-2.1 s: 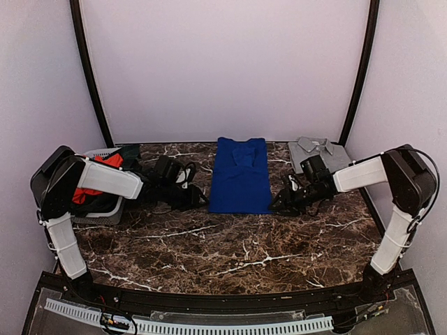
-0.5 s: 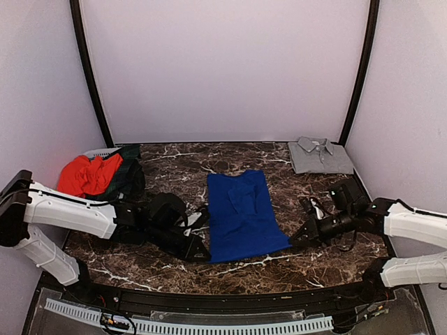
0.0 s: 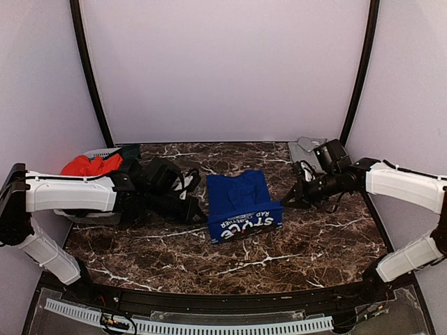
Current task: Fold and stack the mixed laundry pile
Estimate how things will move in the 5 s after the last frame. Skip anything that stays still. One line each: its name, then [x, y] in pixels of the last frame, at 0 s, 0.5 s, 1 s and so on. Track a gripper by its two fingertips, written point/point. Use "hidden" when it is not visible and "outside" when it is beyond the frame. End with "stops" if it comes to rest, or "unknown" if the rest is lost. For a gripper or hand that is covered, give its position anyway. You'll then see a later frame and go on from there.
blue printed t-shirt: [242, 205] [241, 196] [241, 201] [244, 222] [244, 213] [244, 213] [244, 213] [243, 213] [239, 208] stops
robot's left gripper: [206, 220]/[206, 220] [206, 189]/[206, 189] [210, 200]/[210, 199] [208, 209]/[208, 209] [207, 187]/[207, 187] [202, 191]/[208, 190] [203, 182]/[216, 180] [223, 197]/[230, 194] [217, 187]/[227, 181] [222, 198]/[236, 194] [228, 223]/[242, 216]
robot's right gripper: [282, 204]/[282, 204] [267, 177]/[268, 177] [265, 197]/[266, 197] [273, 207]/[273, 207] [273, 186]/[273, 186] [267, 183]/[275, 188] [267, 167]/[275, 172] [245, 191]/[251, 194] [253, 181]/[260, 187] [244, 184]/[252, 192] [237, 212]/[247, 222]

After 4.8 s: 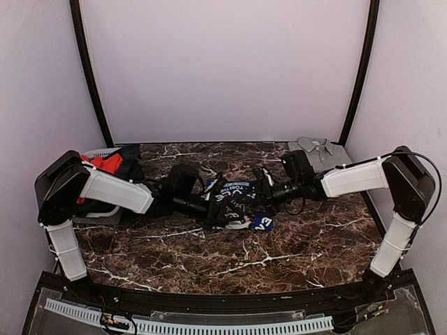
blue printed t-shirt: [238, 207] [238, 207] [238, 207] [238, 207] [238, 207] [238, 207] [238, 207] [239, 208] [242, 210] [244, 210] [247, 212]
robot's left gripper: [228, 222]/[242, 217] [222, 227]/[233, 218] [229, 204]/[241, 195] [220, 211]/[232, 201] [232, 193]/[248, 203] [254, 217]/[259, 228] [262, 226]/[264, 234] [267, 231]/[267, 231] [275, 230]/[275, 230] [277, 226]/[277, 226] [281, 222]/[281, 223]
robot's right gripper: [237, 203]/[247, 213] [246, 216]/[252, 225] [243, 189]/[249, 200] [255, 202]/[260, 211] [272, 192]/[279, 199] [279, 207]/[287, 215] [279, 209]/[286, 217] [279, 213]/[285, 222] [274, 210]/[280, 222] [272, 211]/[279, 224] [267, 210]/[272, 222]

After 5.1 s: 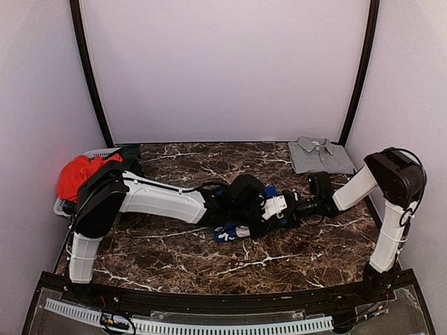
blue printed t-shirt: [249, 213] [249, 217] [260, 218] [289, 208] [335, 198] [330, 200] [282, 202] [270, 203] [262, 204] [257, 205] [254, 206]
robot's left gripper: [280, 225]/[280, 225] [280, 231]/[280, 231] [272, 221]/[277, 239] [242, 220]/[253, 242] [237, 217]/[249, 240] [206, 192]/[222, 209] [181, 181]/[202, 189] [224, 177]/[245, 180] [239, 202]/[257, 199] [214, 191]/[234, 194] [260, 207]/[267, 226]
robot's right gripper: [265, 210]/[269, 222] [261, 214]/[264, 223] [269, 219]/[269, 220] [298, 210]/[299, 210] [360, 162]/[361, 162] [303, 204]/[304, 203] [230, 210]/[247, 202] [286, 164]/[299, 168] [281, 207]/[291, 212] [269, 211]/[279, 215] [290, 206]/[298, 213]

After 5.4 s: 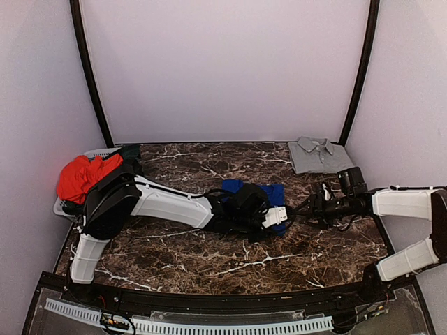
blue printed t-shirt: [251, 207] [251, 207] [252, 207] [253, 207] [249, 206] [253, 183] [270, 163] [289, 152] [300, 144] [306, 144] [311, 147]
robot's left gripper: [274, 223]/[276, 234] [281, 232]/[282, 235] [282, 227]/[282, 228] [284, 220]/[285, 221] [280, 222]/[280, 223] [272, 208]/[278, 221] [248, 200]/[263, 222] [243, 217]/[258, 239] stops
robot's right gripper: [294, 212]/[302, 221] [294, 216]/[301, 226] [284, 215]/[291, 227] [275, 209]/[282, 223] [265, 209]/[267, 214] [266, 187]/[267, 188] [280, 160]/[281, 160] [299, 148]/[300, 147] [307, 135]/[308, 135] [318, 134]/[319, 134] [325, 141]/[326, 141]

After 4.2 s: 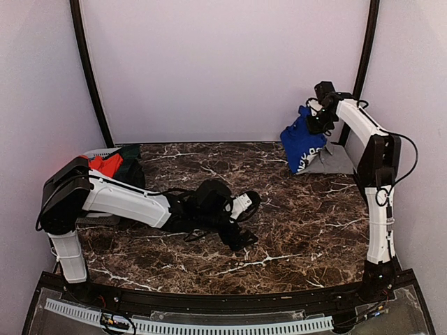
blue printed t-shirt: [303, 142] [308, 145] [313, 149] [318, 151] stops
robot's left gripper: [242, 218]/[257, 241] [242, 219]/[257, 241] [242, 219]/[257, 241] [240, 221]/[256, 241] [229, 207]/[249, 223] [199, 154]/[223, 157] [187, 160]/[210, 159] stops
robot's right gripper: [311, 132]/[312, 132] [320, 138]/[321, 137] [329, 146]/[331, 146] [329, 149]/[344, 148] [332, 130]/[350, 132] [310, 114]/[330, 118] [334, 154]/[345, 162] [342, 158]/[349, 163] [343, 162]/[346, 165] [347, 153]/[347, 154] [348, 164]/[350, 166]

